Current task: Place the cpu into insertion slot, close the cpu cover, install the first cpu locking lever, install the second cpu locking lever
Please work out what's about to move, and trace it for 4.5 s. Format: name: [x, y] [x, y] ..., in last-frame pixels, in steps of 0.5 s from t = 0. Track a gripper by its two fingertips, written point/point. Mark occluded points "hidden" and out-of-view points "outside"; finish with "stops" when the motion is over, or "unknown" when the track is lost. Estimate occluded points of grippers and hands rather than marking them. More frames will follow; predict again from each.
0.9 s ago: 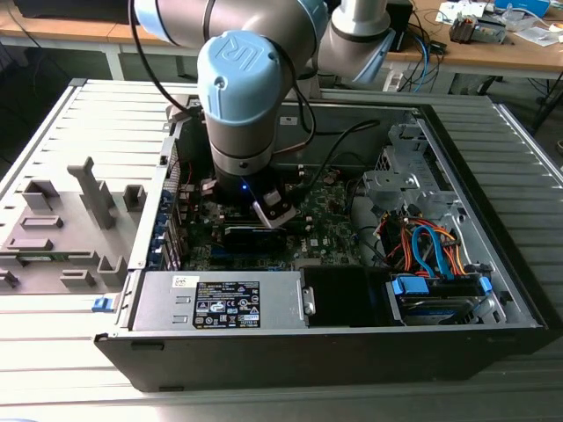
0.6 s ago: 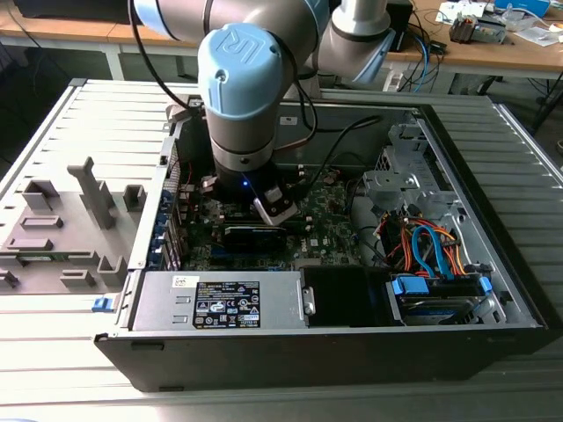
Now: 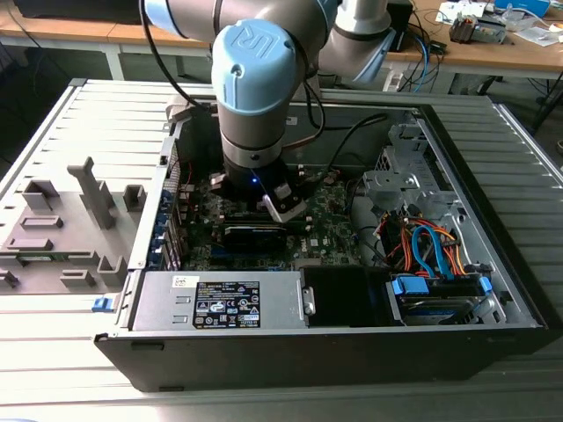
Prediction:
gripper: [253, 206]/[252, 206] [256, 207]/[255, 207] [258, 207]/[257, 207] [260, 208]/[260, 208] [265, 208]/[264, 208] [267, 209]/[267, 209] [268, 205]/[268, 205] [269, 201]/[269, 201] [270, 196]/[270, 196] [270, 192]/[270, 192]

